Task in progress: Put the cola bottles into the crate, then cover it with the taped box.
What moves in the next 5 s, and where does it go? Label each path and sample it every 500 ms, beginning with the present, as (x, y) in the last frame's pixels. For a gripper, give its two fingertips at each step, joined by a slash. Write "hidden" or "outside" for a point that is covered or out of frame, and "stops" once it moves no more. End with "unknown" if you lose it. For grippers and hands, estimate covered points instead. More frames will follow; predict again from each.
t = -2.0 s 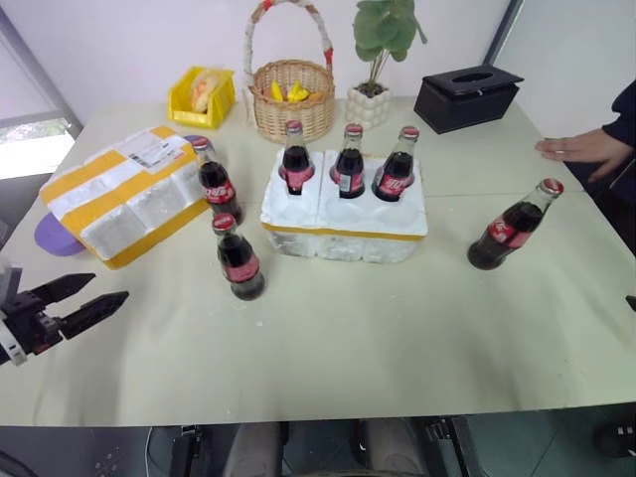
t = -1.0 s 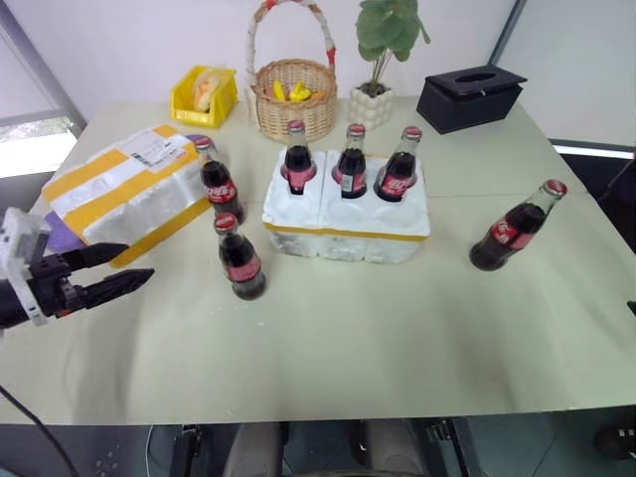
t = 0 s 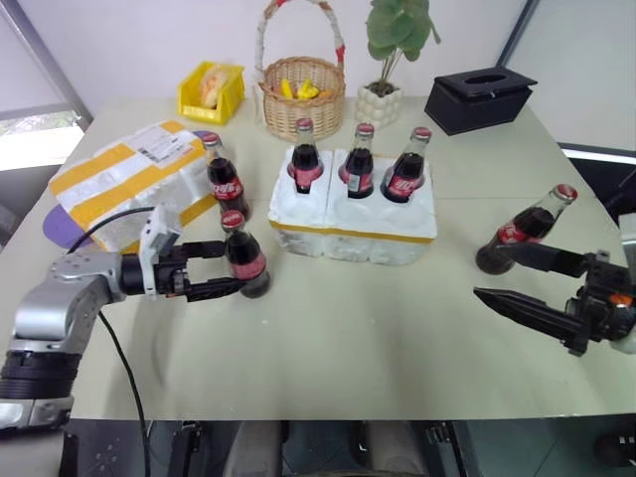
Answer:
glass cola bottle: (245, 259) (245, 259) (254, 235) (305, 172) (354, 141) (360, 155) (364, 168) (355, 200) stops
left gripper: (237, 247)/(248, 282) (248, 247)/(263, 276) (257, 224)/(272, 253) (308, 163)/(323, 195) (360, 135)/(374, 165) (367, 149)/(379, 176) (371, 160)/(382, 186) (362, 179)/(377, 212) (335, 151)/(359, 184) (194, 157)/(223, 191) (164, 165)/(200, 186)
right gripper: (495, 247)/(473, 290) (482, 241)/(460, 280) (477, 247)/(456, 285) (473, 254)/(453, 290) (475, 257)/(454, 292) (477, 255)/(454, 289) (479, 252)/(455, 286) (479, 252)/(455, 288) (479, 250)/(455, 286) (508, 228)/(479, 267) (453, 192)/(428, 241)

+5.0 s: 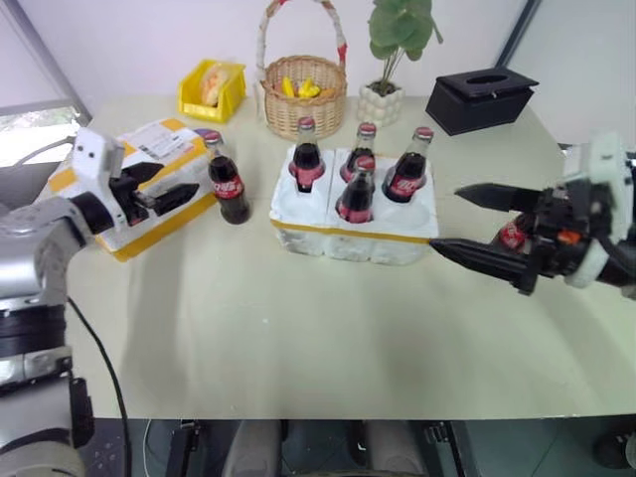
glass cola bottle: (225, 183) (225, 183) (225, 183) (231, 151) (238, 119) (287, 122) (296, 145) (290, 162) (297, 187) (294, 199) (297, 199)
left gripper: (164, 165)/(200, 186) (201, 166)/(233, 186) (222, 172)/(252, 190) (237, 142)/(262, 164) (252, 112)/(272, 138) (300, 116)/(317, 142) (307, 139)/(325, 166) (301, 157)/(316, 184) (307, 181)/(323, 208) (268, 150)/(282, 179) (249, 189)/(245, 230)
right gripper: (453, 192)/(428, 241) (447, 188)/(417, 234) (454, 184)/(422, 229) (453, 196)/(423, 240) (451, 207)/(423, 252) (455, 211)/(423, 255) (462, 210)/(427, 252) (460, 208)/(426, 248) (461, 210)/(427, 249) (466, 224)/(433, 259) (516, 262)/(477, 287)

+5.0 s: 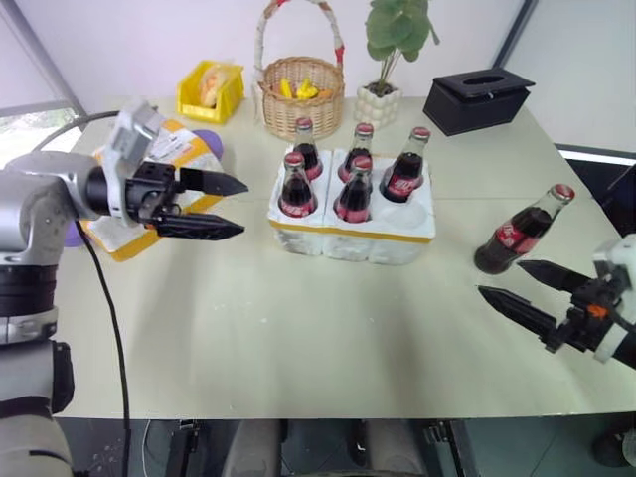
glass cola bottle: (354, 203) (351, 203) (351, 203) (347, 202) (343, 201) stops
glass cola bottle: (297, 199) (294, 199) (294, 199) (291, 198) (286, 198) stops
glass cola bottle: (521, 234) (517, 232) (517, 232) (492, 205) (461, 171) (429, 138) (412, 162) (401, 186) (390, 205) stops
white foam box with yellow tape: (132, 189) (129, 189) (129, 189) (127, 190) (124, 192) stops
left gripper: (249, 189)/(245, 230) (255, 191)/(253, 233) (260, 191)/(259, 233) (260, 191)/(260, 233) (260, 192)/(261, 233) (260, 193)/(262, 233) (249, 189)/(254, 229) (234, 185)/(244, 225) (205, 181)/(222, 223) (77, 224)/(113, 263) (7, 244)/(39, 276)
right gripper: (516, 262)/(477, 287) (560, 255)/(516, 262) (539, 236)/(498, 240) (500, 208)/(463, 215) (457, 174)/(426, 188) (414, 140)/(389, 161) (416, 154)/(389, 176) (427, 170)/(398, 193) (464, 168)/(431, 198) (485, 196)/(464, 241) (472, 190)/(451, 235)

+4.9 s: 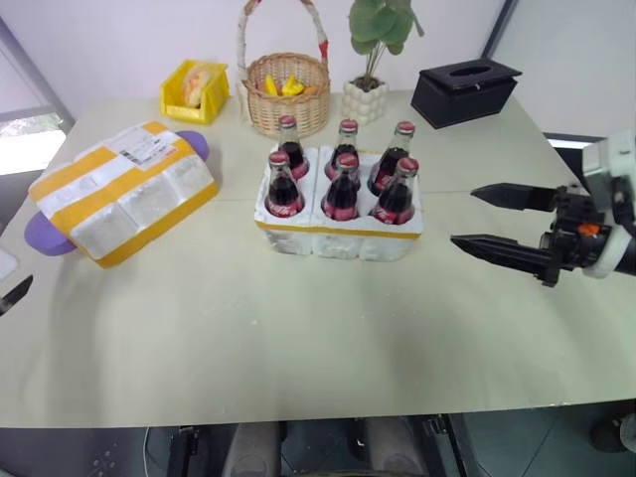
white foam box with yellow tape: (122, 193) (119, 195) (120, 186) (120, 178) (180, 158) (276, 126) (372, 93) (370, 103) (352, 128) (345, 149) (345, 162)
left gripper: (0, 243)/(33, 275) (35, 244)/(66, 277) (47, 228)/(72, 258) (59, 212)/(78, 239) (107, 178)/(121, 205) (181, 127)/(190, 153) (256, 77)/(258, 101) (256, 80)/(259, 107) (247, 99)/(249, 123) (244, 136)/(246, 157) (251, 136)/(249, 165)
right gripper: (470, 193)/(450, 238) (481, 179)/(454, 222) (486, 176)/(458, 218) (491, 173)/(461, 214) (497, 178)/(467, 217) (506, 189)/(474, 226) (515, 200)/(481, 234) (512, 195)/(476, 227) (507, 192)/(471, 224) (499, 192)/(466, 224) (499, 196)/(465, 227)

